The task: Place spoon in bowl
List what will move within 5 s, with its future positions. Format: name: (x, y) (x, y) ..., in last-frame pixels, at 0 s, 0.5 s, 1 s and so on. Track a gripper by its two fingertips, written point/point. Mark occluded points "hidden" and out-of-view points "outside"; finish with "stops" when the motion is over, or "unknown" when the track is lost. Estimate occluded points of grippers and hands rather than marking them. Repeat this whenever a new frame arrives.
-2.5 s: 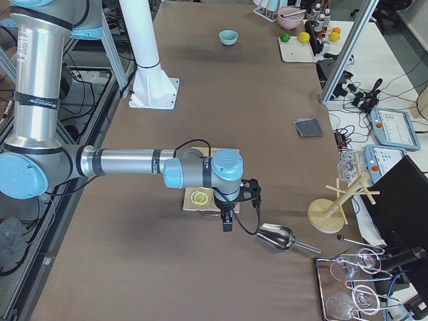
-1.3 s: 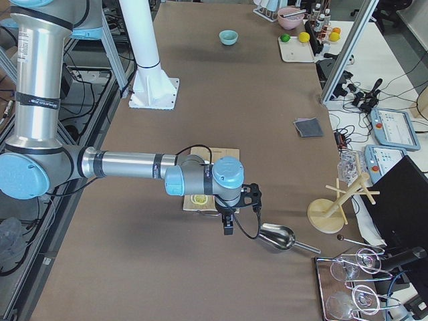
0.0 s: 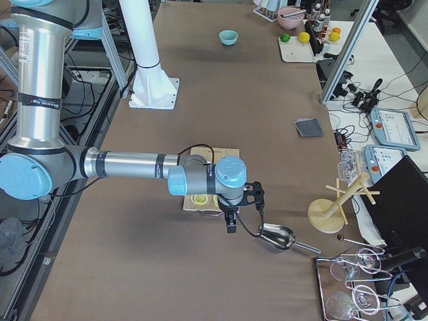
light blue bowl: (229, 37) (229, 37) (229, 37) (229, 37) (229, 37) (229, 37) (229, 37) (229, 37) (230, 39) (234, 42) (237, 47)
robot's left gripper: outside outside outside outside outside outside/(228, 2) (231, 15)/(229, 19) (232, 29)/(229, 33) (229, 34)/(227, 36) (229, 36)/(229, 36) (236, 46)/(236, 46)
robot's right gripper: (228, 204)/(230, 228) (228, 205)/(231, 229) (227, 208)/(229, 231) (227, 208)/(230, 231) (232, 195)/(236, 218) (237, 173)/(239, 195) (235, 170)/(238, 191) (233, 169)/(236, 189) (232, 168)/(235, 188) (234, 166)/(237, 186) (237, 160)/(239, 179)

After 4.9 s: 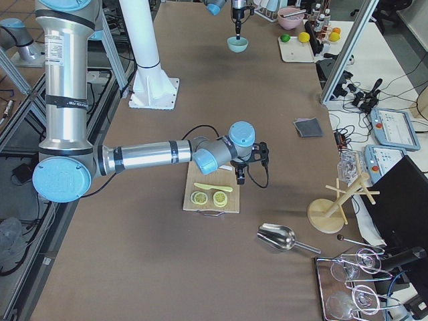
light blue bowl: (237, 44) (233, 61) (229, 78) (227, 88) (226, 90) stops
white spoon: (216, 166) (216, 166) (216, 166) (216, 166) (216, 166) (216, 166) (216, 165) (218, 158) (226, 135) (230, 113) (232, 93)
robot's left gripper: (236, 42)/(236, 42) (230, 69)/(230, 69) (226, 79)/(226, 79) (225, 83)/(225, 84) (225, 86)/(225, 87) (225, 87)/(225, 87) (225, 87)/(225, 87) (226, 78)/(226, 84) (229, 61)/(230, 66) (236, 43)/(235, 49) (242, 27)/(240, 34)
robot's right gripper: (237, 161)/(239, 180) (235, 157)/(235, 175) (228, 158)/(227, 174) (225, 159)/(223, 174) (223, 159)/(221, 173) (221, 160)/(219, 172) (221, 164)/(220, 166) (221, 161)/(221, 164) (228, 143)/(227, 146) (238, 107)/(238, 109) (240, 91)/(240, 93)

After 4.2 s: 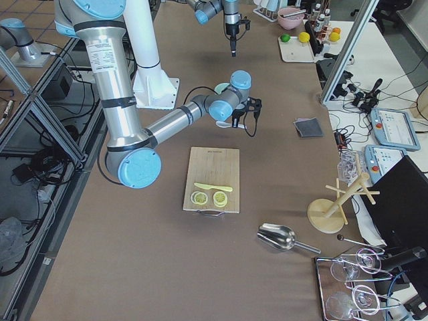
white spoon: (229, 125) (231, 104) (232, 91) (231, 93) stops
robot's left gripper: (232, 53)/(232, 58) (239, 35)/(237, 41) (242, 26)/(240, 32) (243, 26)/(241, 32) (244, 24)/(242, 30) (249, 7)/(245, 14) outside outside stops
robot's right gripper: (234, 125)/(234, 128) (238, 97)/(238, 100) (240, 89)/(239, 91) (238, 88)/(236, 92) (244, 86)/(240, 98) (256, 115)/(256, 131) (251, 165)/(255, 183) (240, 198)/(245, 219) (238, 203)/(242, 225) (234, 206)/(239, 228) (231, 208)/(235, 230)

